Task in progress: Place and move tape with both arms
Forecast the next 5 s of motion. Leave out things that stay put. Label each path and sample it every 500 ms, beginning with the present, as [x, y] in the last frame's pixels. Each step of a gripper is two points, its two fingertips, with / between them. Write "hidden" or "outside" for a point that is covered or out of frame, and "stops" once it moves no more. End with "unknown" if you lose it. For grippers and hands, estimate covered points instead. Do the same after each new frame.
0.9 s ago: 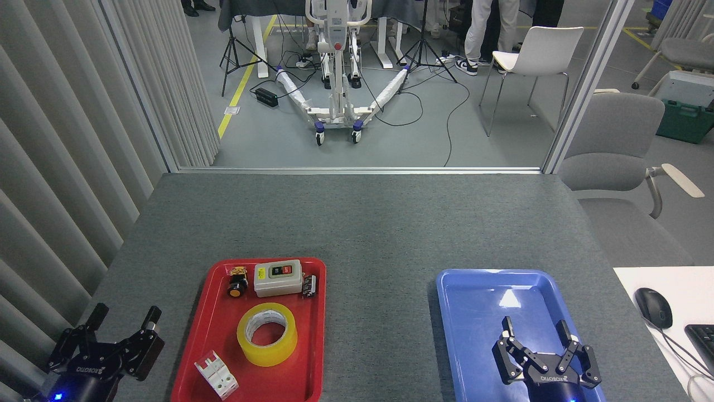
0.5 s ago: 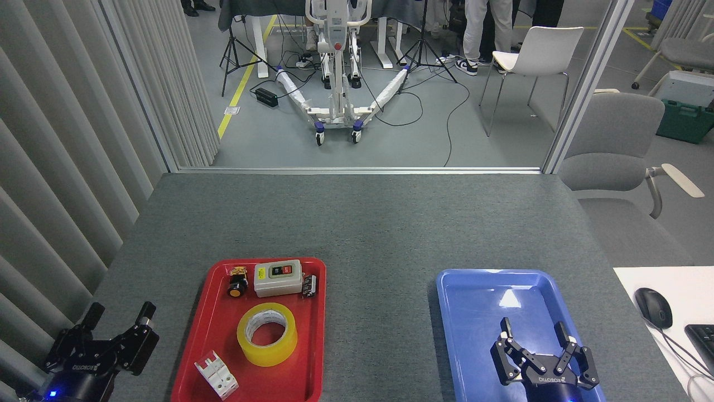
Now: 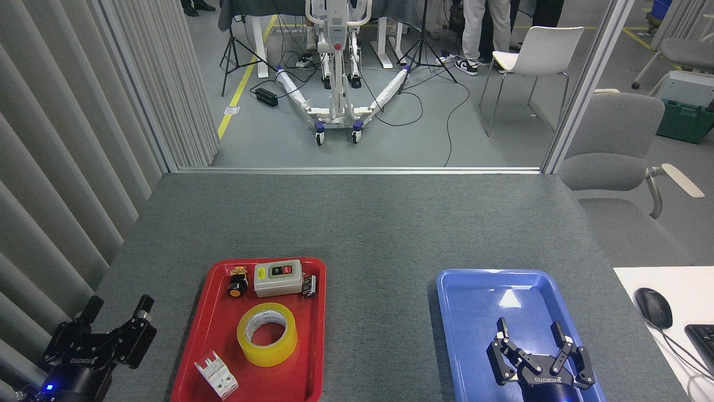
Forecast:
yellow tape roll: [267, 334] [267, 334] [267, 334] [267, 334] [267, 334] [267, 334] [267, 334] [267, 334] [270, 338] [285, 328] [329, 297]
robot's left gripper: [99, 295]/[146, 294] [94, 292]/[141, 292] [128, 284]/[173, 290] [194, 291]/[231, 305] [218, 304]/[257, 311] [228, 309]/[268, 316] [229, 316]/[267, 324] [234, 324]/[264, 330] [244, 330]/[260, 334] [258, 333]/[258, 333] [325, 267]/[325, 267]

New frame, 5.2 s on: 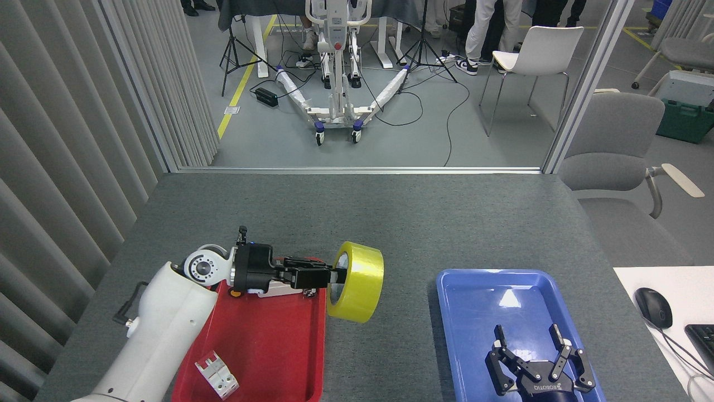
yellow tape roll: [356, 281] [405, 331] [410, 334] [411, 337] [409, 346] [474, 346] [532, 333] [542, 326] [537, 324] stops
robot's left gripper: [351, 274]/[351, 274] [399, 322]/[399, 322] [406, 325]/[406, 325] [406, 328]/[406, 328] [404, 332]/[407, 335] [383, 309]/[390, 316] [269, 208]/[293, 212] [171, 237]/[219, 240] [148, 282]/[198, 281] [154, 298]/[199, 291] [170, 281]/[213, 280]
robot's right gripper: [549, 325]/[499, 326] [520, 339]/[484, 373] [498, 346]/[464, 389] [429, 347]/[397, 399] [388, 369]/[388, 369] [449, 358]/[449, 358] [509, 335]/[509, 335] [512, 329]/[511, 330] [537, 331]/[495, 336] [540, 313]/[498, 322] [577, 309]/[529, 310]

